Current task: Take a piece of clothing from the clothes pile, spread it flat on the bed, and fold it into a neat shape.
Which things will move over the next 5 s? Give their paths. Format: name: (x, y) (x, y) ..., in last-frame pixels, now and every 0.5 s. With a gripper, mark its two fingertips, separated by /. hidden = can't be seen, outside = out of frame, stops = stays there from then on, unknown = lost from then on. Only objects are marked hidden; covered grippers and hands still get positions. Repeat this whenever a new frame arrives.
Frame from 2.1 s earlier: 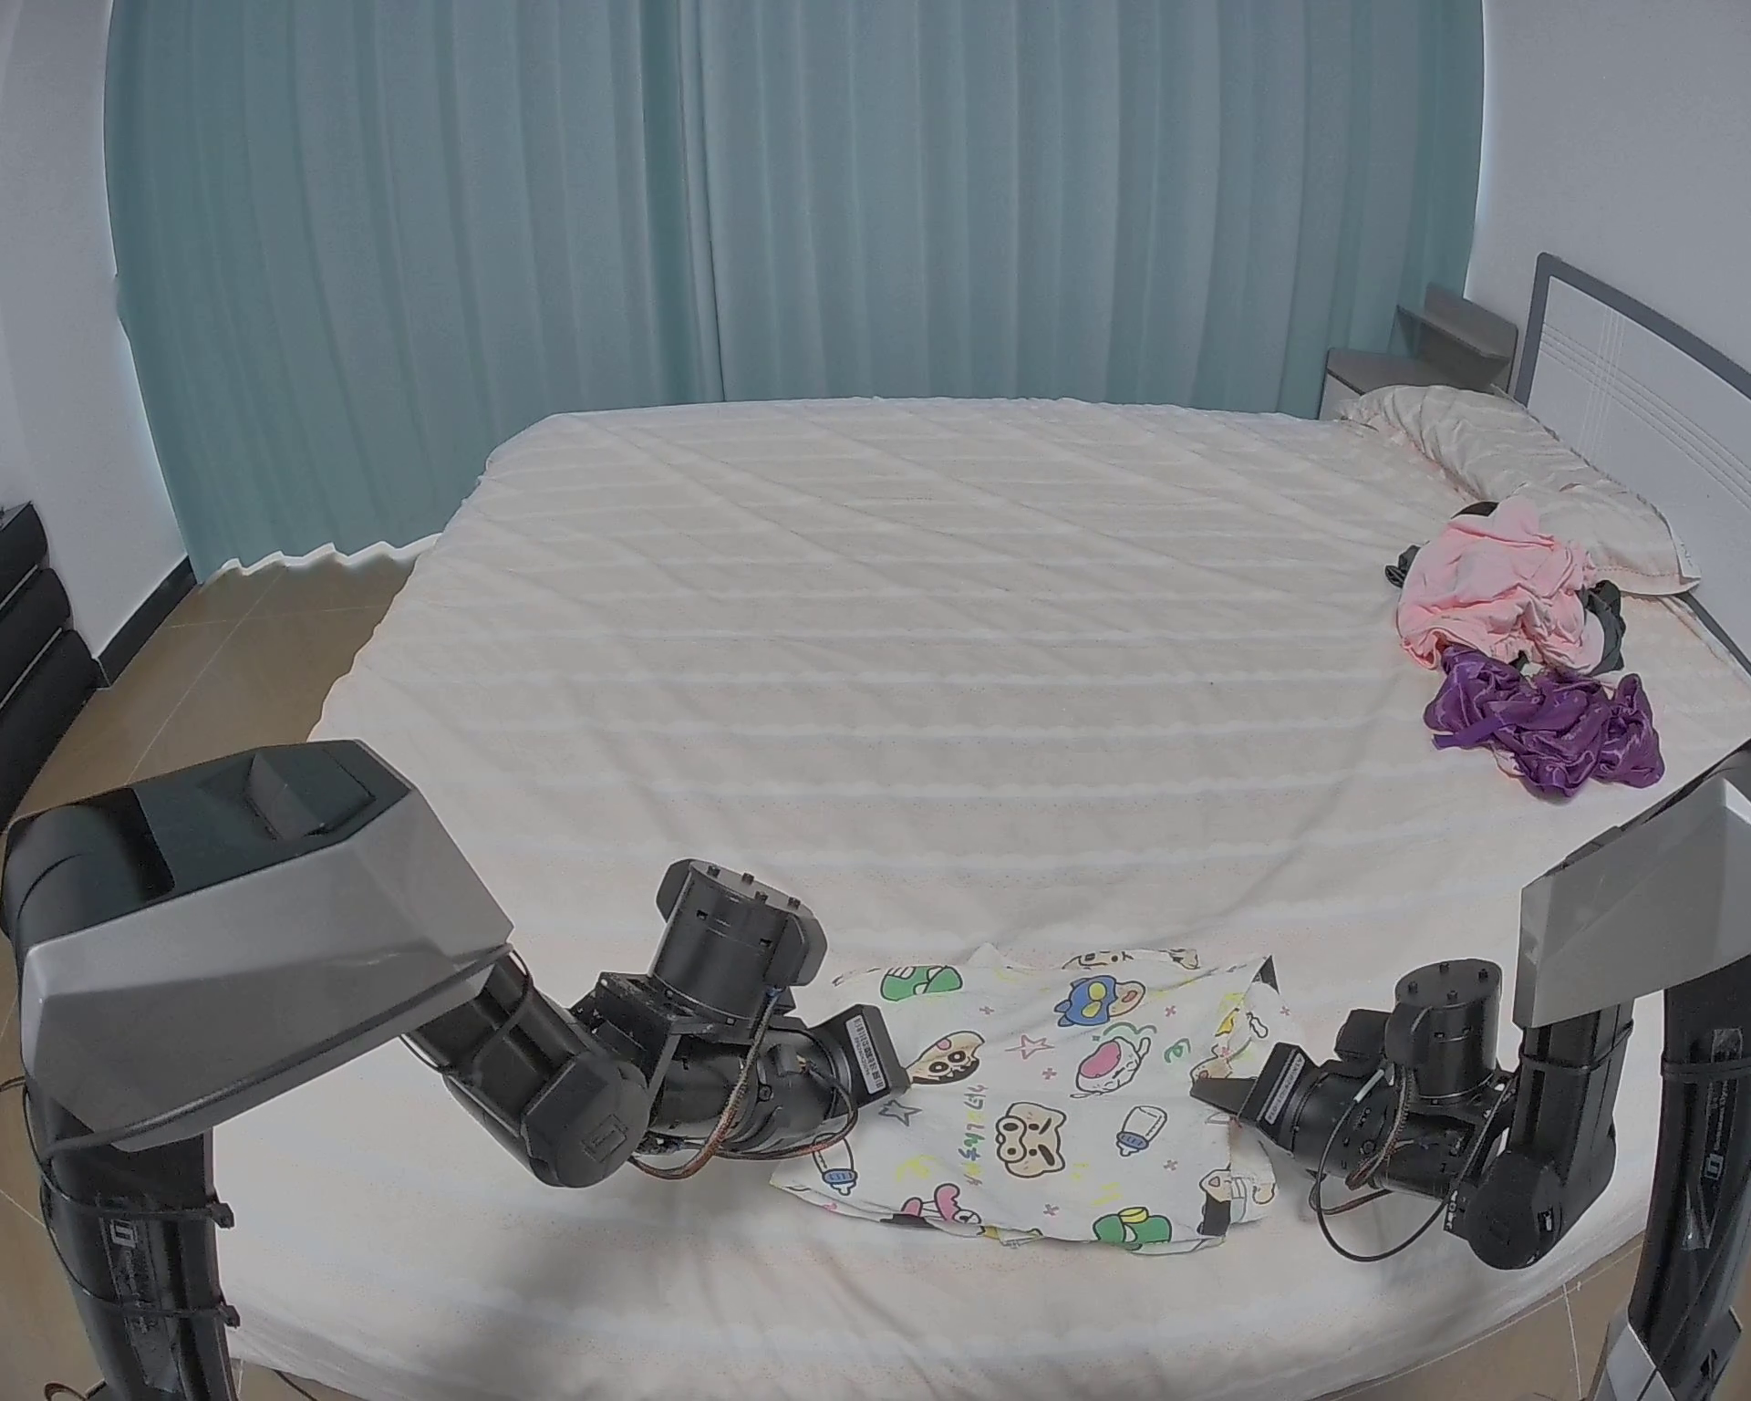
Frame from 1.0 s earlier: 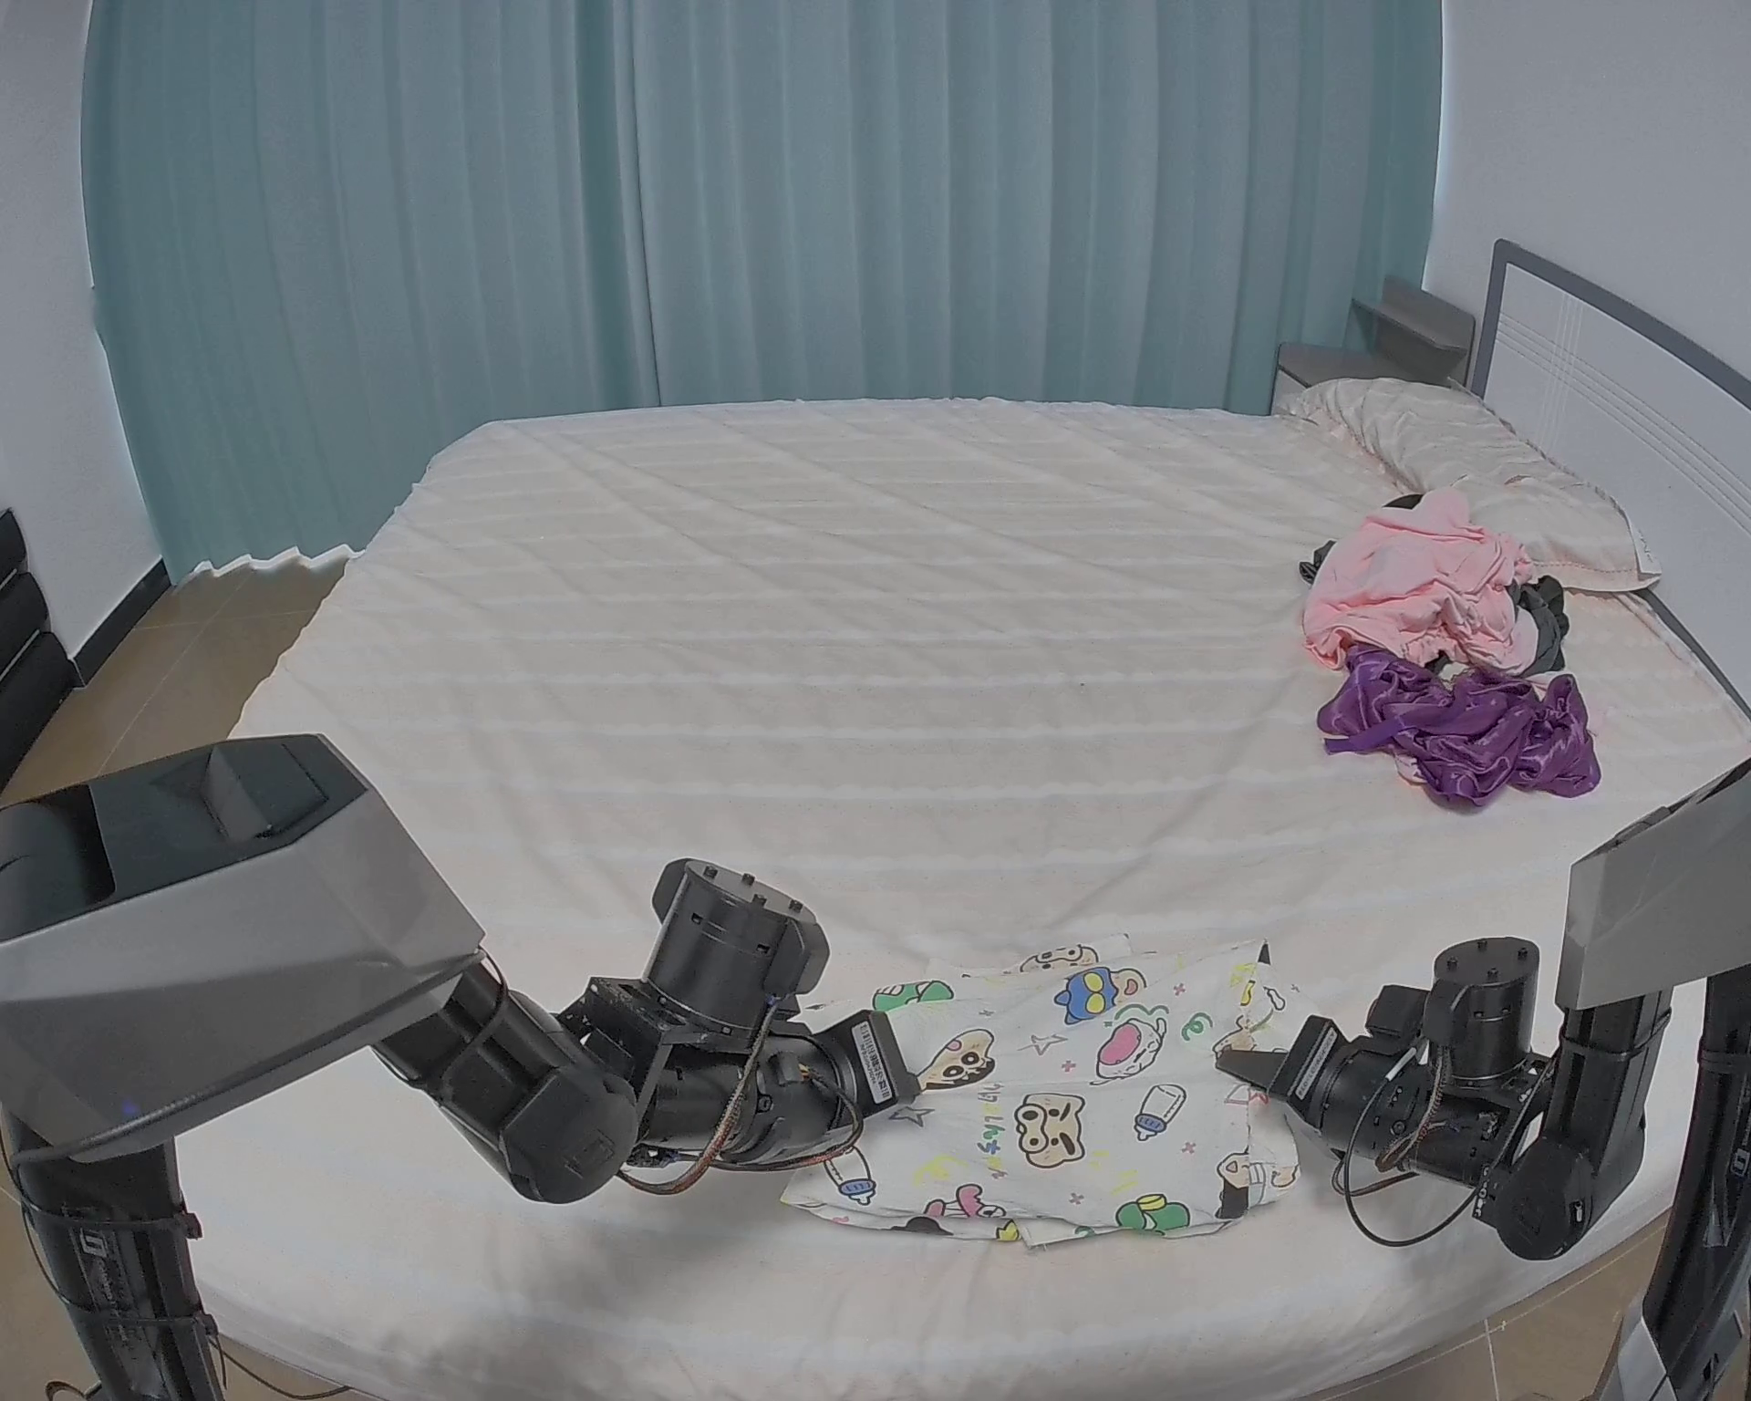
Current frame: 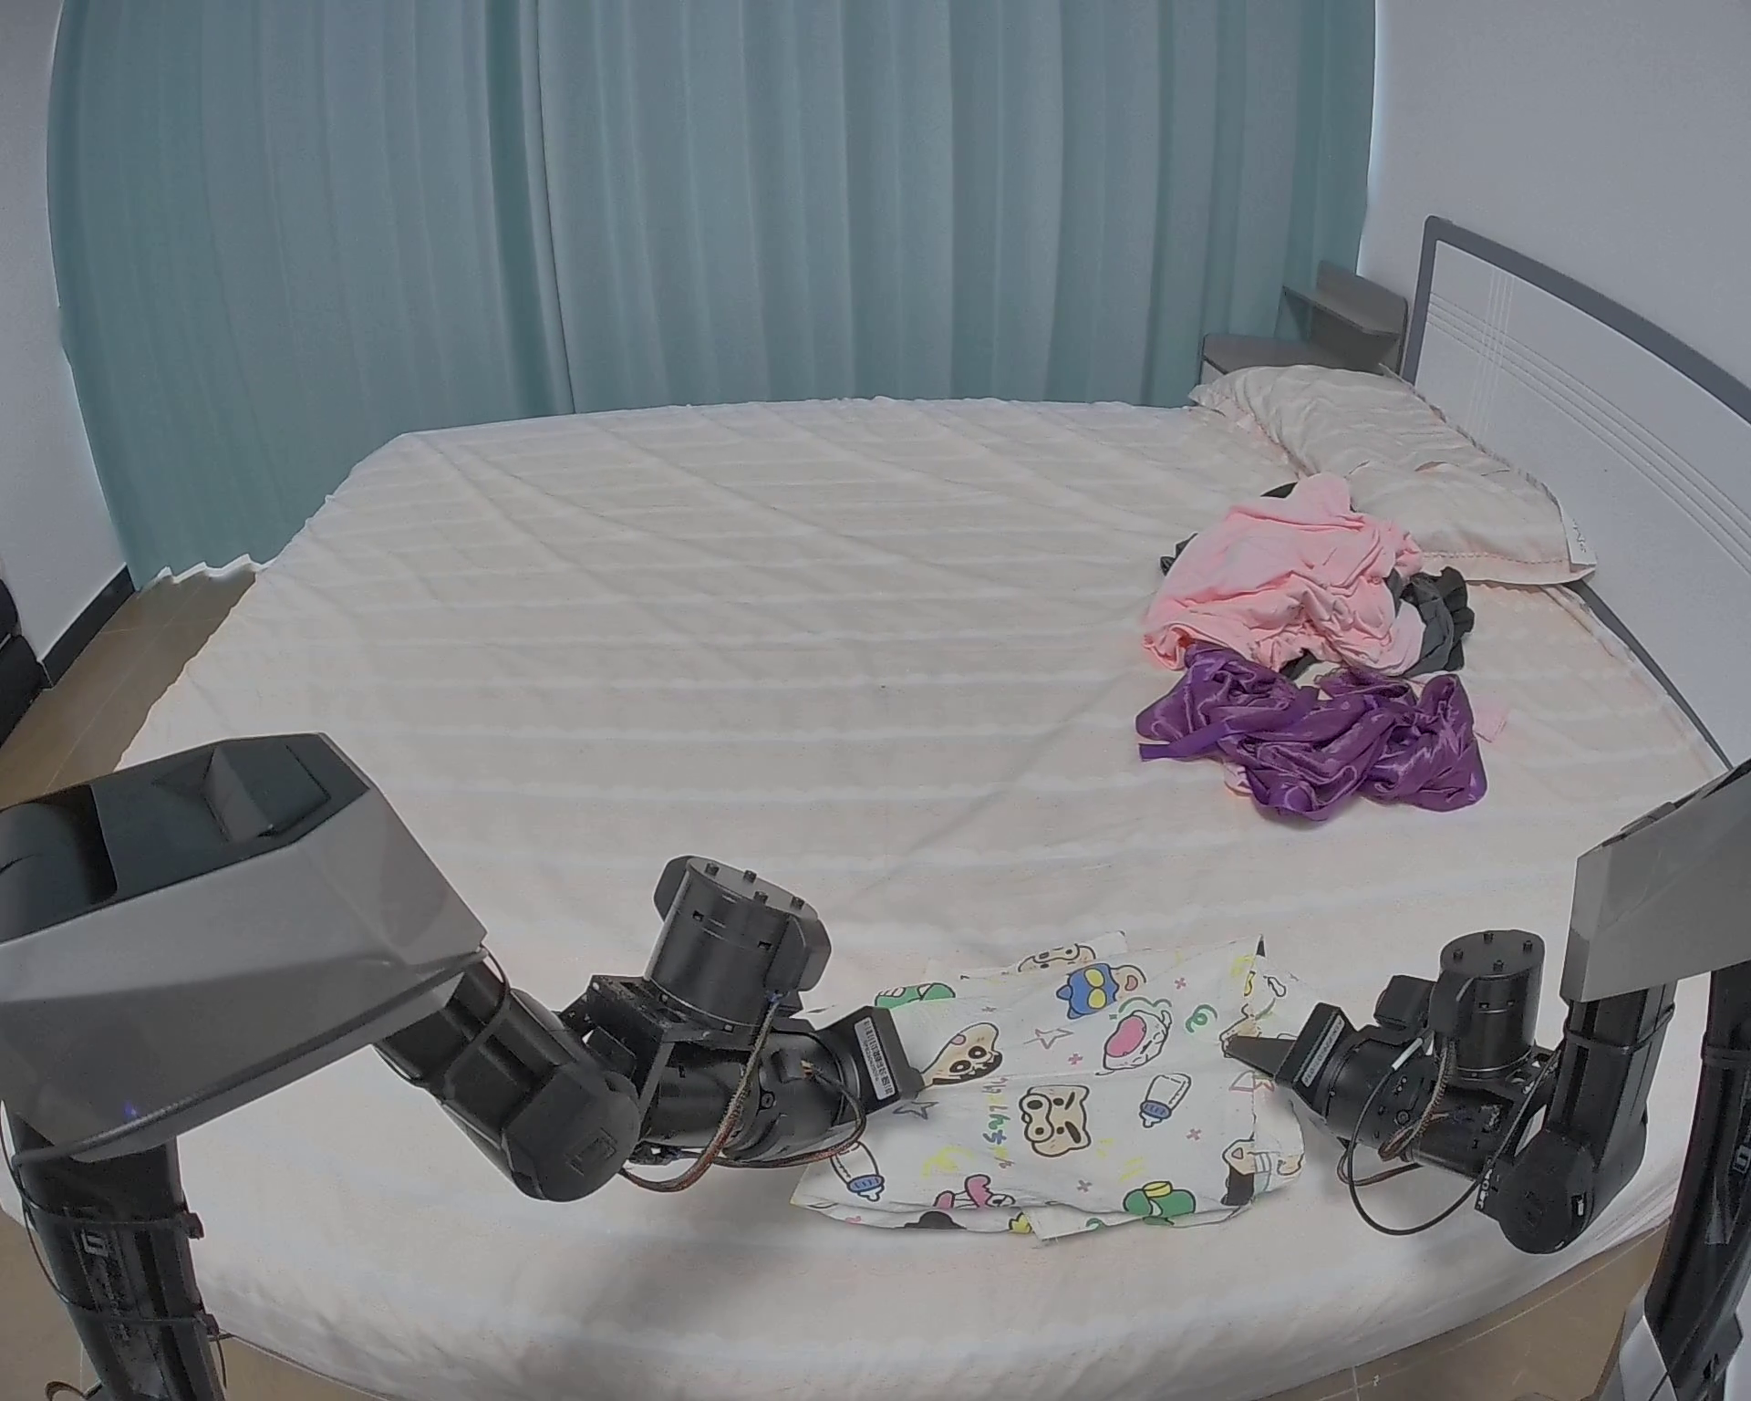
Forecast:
white cartoon-print garment: (1056, 1089) (1062, 1099) (1068, 1109) stops
robot's left gripper: (887, 1082)/(897, 1077) (883, 1080)/(897, 1073) (799, 1107)/(918, 1040) (789, 1066)/(904, 992) (787, 1053)/(900, 979) (786, 1054)/(899, 980) (787, 1058)/(900, 985) (789, 1058)/(901, 984) (788, 1058)/(901, 984) (787, 1061)/(899, 987) (791, 1089)/(904, 1020)
robot's right gripper: (1250, 1039)/(1254, 1043) (1261, 1026)/(1265, 1031) (1252, 1000)/(1316, 1059) (1262, 1063)/(1339, 1089) (1217, 1145)/(1308, 1148) (1222, 1201)/(1323, 1188) (1194, 1214)/(1296, 1197) (1178, 1164)/(1273, 1156) (1243, 1197)/(1247, 1197) (1285, 1201)/(1289, 1200) (1244, 1203)/(1341, 1191)

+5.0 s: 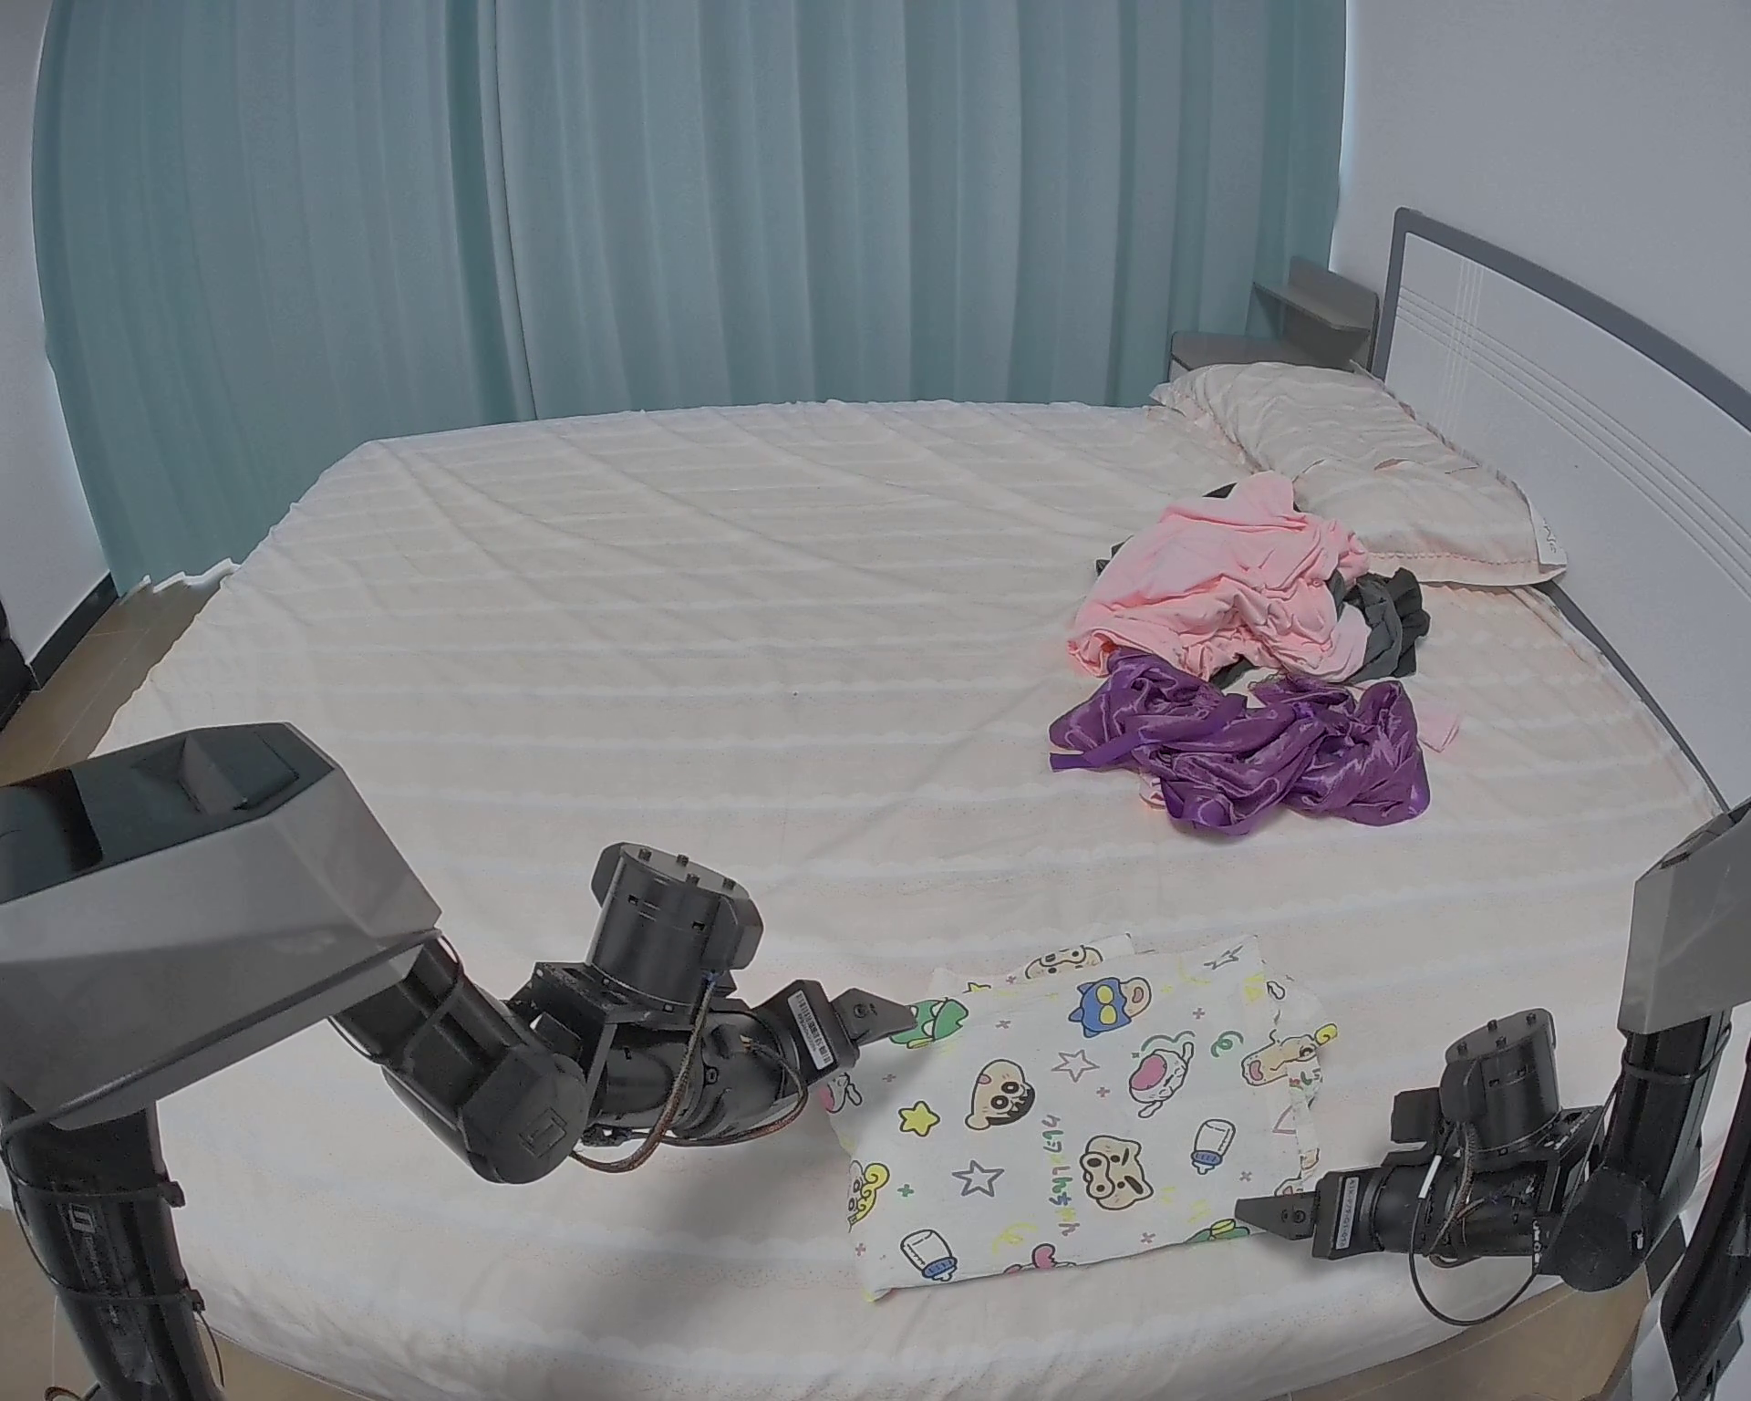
robot's left gripper: (791, 1089)/(904, 1020) (807, 1073)/(917, 1014) (828, 1011)/(833, 1009) (818, 997)/(825, 993) (763, 1008)/(872, 942) (861, 1061)/(975, 989) (781, 1030)/(893, 965) (836, 1020)/(943, 936) (862, 1091)/(979, 1026) (781, 987)/(888, 905) (515, 859)/(618, 762)
robot's right gripper: (1244, 1203)/(1341, 1191) (1239, 1191)/(1343, 1179) (1240, 1183)/(1344, 1171) (1241, 1181)/(1344, 1169) (1241, 1174)/(1344, 1163) (1240, 1174)/(1343, 1163) (1239, 1175)/(1343, 1164) (1240, 1174)/(1343, 1163) (1239, 1176)/(1343, 1165) (1268, 1135)/(1372, 1130) (1420, 953)/(1506, 980)

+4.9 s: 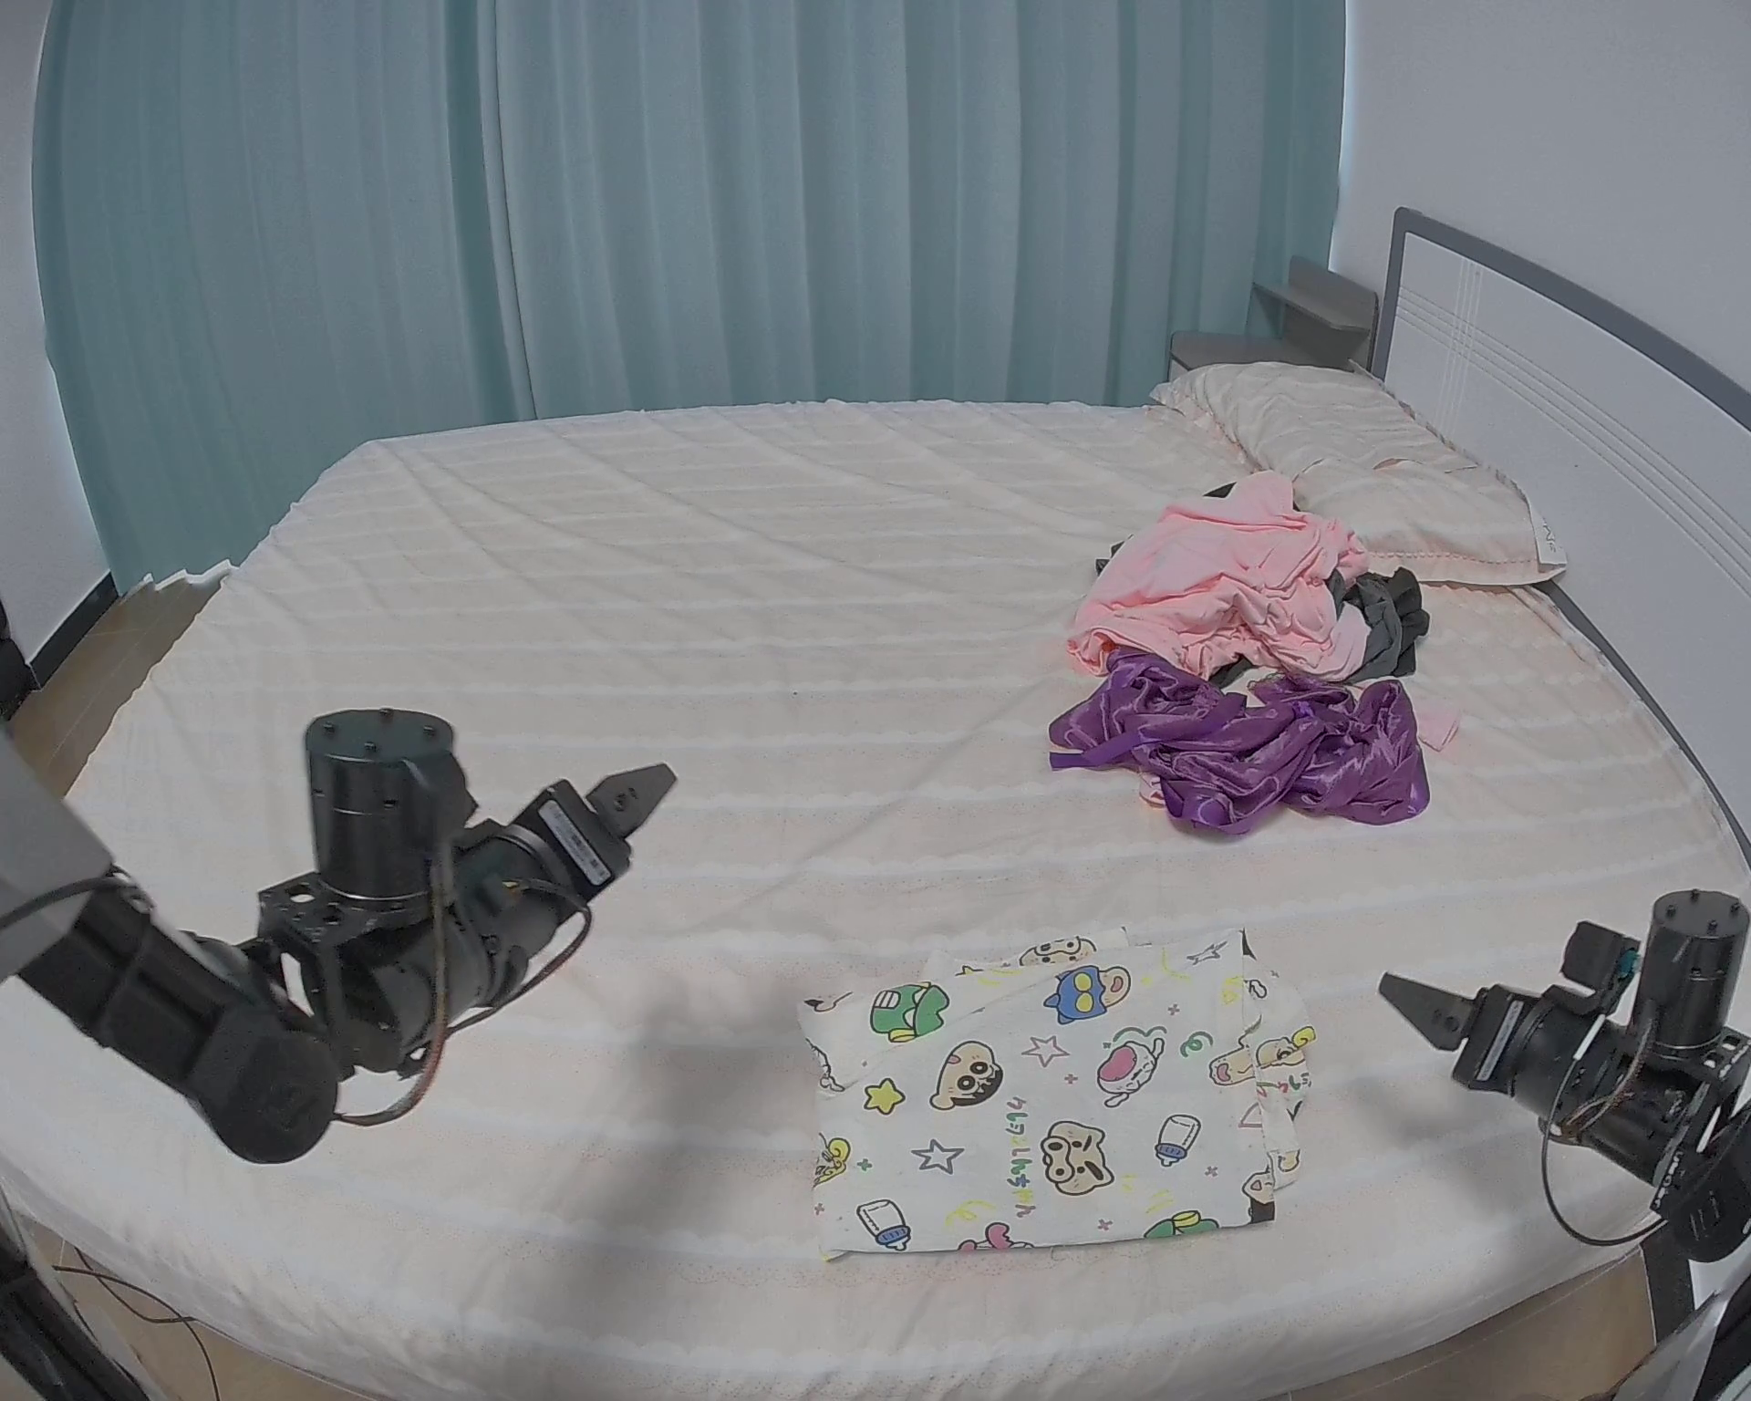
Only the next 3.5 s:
robot's left gripper: (564, 875)/(669, 783) (329, 874)/(416, 772) (128, 920)/(201, 846) (30, 1071)/(114, 1057) outside/(74, 1130) (37, 1145)/(156, 1192) (77, 1161)/(204, 1231) (73, 1164)/(195, 1224)
robot's right gripper: (1384, 984)/(1474, 1004) (1546, 963)/(1615, 1000) (1635, 1110)/(1694, 1102) (1670, 1148)/(1749, 1101) (1696, 1132)/outside (1647, 1179)/outside (1644, 1182)/(1737, 1112) (1646, 1179)/(1739, 1117)

